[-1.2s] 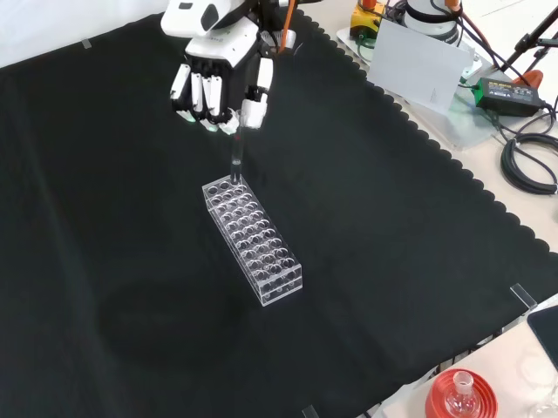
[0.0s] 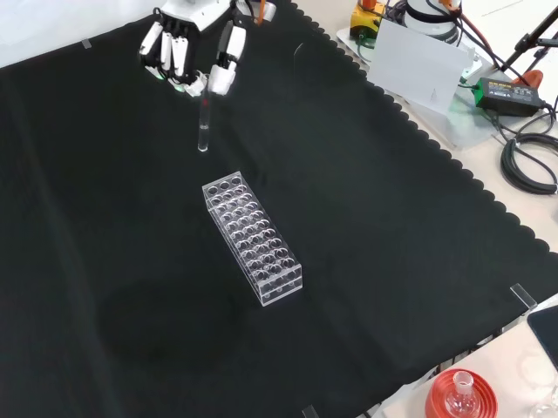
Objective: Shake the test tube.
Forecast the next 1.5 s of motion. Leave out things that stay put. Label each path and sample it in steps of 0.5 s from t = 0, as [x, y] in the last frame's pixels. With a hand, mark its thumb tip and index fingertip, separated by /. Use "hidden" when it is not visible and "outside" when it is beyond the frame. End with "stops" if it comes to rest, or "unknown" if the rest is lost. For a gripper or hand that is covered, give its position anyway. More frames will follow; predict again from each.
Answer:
clear test tube: [205, 114] [218, 125] [256, 151] [228, 125]
white five-fingered robot hand: [216, 90]/[197, 92] [229, 98]/[210, 102] [266, 119]/[249, 125] [239, 96]/[221, 100]

